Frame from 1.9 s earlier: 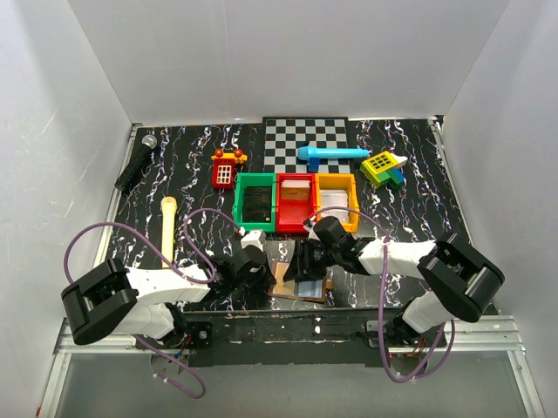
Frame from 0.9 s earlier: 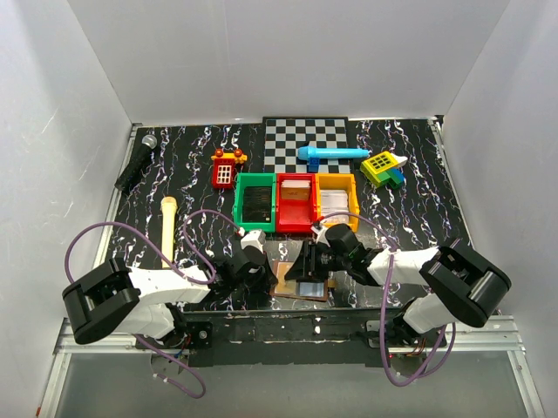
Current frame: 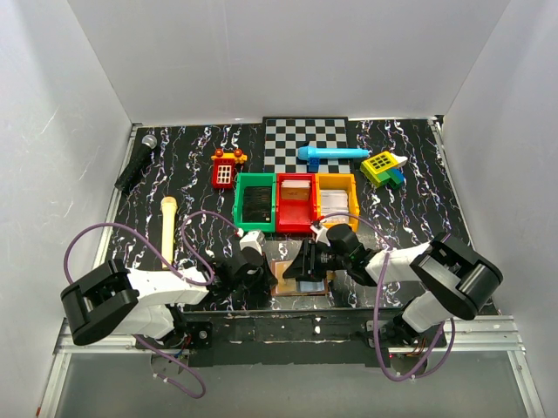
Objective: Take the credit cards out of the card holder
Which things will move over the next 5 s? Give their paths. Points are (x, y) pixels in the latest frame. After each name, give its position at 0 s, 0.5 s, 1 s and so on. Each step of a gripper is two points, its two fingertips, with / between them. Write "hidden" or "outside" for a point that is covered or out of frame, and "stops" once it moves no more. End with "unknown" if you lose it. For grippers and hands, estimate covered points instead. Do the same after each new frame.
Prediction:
gold credit card: (286, 278) (286, 277) (288, 276) (290, 277) (292, 277) (293, 276) (294, 275) (295, 274) (300, 270) (305, 260) (304, 269)
robot's left gripper: (279, 282)/(279, 282) (279, 282)/(279, 282) (277, 283)/(277, 283) (277, 283)/(277, 283) (277, 283)/(277, 283) (277, 283)/(277, 283) (277, 283)/(277, 283) (277, 283)/(277, 283) (275, 284)/(275, 284) (267, 265)/(285, 266) (273, 251)/(281, 266)
robot's right gripper: (283, 274)/(291, 278) (281, 275)/(289, 278) (284, 275)/(291, 278) (286, 277)/(293, 280) (288, 275)/(295, 278) (291, 274)/(297, 275) (293, 274)/(296, 275) (296, 274)/(296, 274) (304, 273)/(304, 273) (311, 252)/(311, 252) (310, 282)/(310, 282)

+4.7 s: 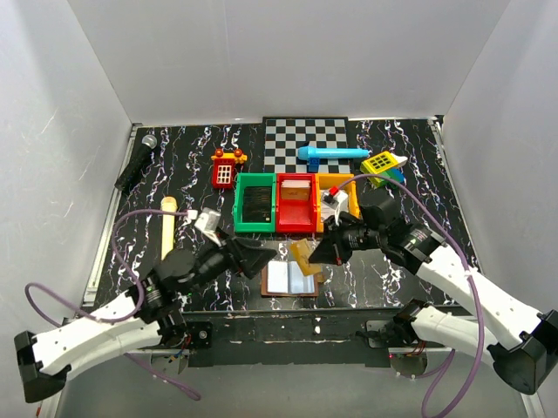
gold credit card: (304, 257) (304, 279) (303, 287) (300, 285) (300, 285) (300, 285) (300, 265) (299, 228) (299, 197) (296, 197) (296, 193)
robot's left gripper: (262, 242)/(275, 250) (287, 266)/(291, 277) (293, 280)/(293, 280) (285, 278)/(285, 278) (286, 277)/(286, 277) (286, 277)/(286, 277) (273, 261)/(279, 274) (245, 246)/(257, 255) (250, 250)/(262, 258) (254, 255)/(266, 261) (257, 256)/(269, 263)
robot's right gripper: (309, 259)/(309, 259) (309, 286)/(309, 286) (307, 287)/(307, 283) (302, 282)/(302, 277) (300, 279)/(301, 274) (300, 277)/(300, 276) (303, 265)/(303, 265) (297, 214)/(297, 214) (299, 197)/(299, 197) (292, 196)/(292, 196) (293, 191)/(293, 191)

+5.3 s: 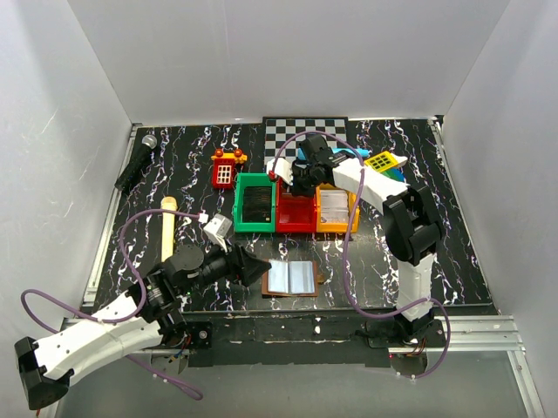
robot's left gripper: (258, 257)/(270, 264) (259, 258)/(271, 265) (260, 260)/(272, 266) (261, 260)/(273, 267) (262, 261)/(273, 268) (262, 261)/(274, 268) (262, 263)/(274, 269) (262, 262)/(274, 269) (258, 261)/(272, 267) (243, 237)/(263, 235) (216, 220)/(239, 206)
robot's right gripper: (293, 194)/(293, 194) (294, 196)/(294, 196) (292, 196)/(292, 196) (291, 194)/(292, 193) (293, 194)/(294, 189) (294, 192)/(296, 186) (294, 190)/(297, 179) (298, 173)/(302, 161) (303, 152)/(314, 137) (333, 196)/(361, 192) (355, 226)/(383, 226)

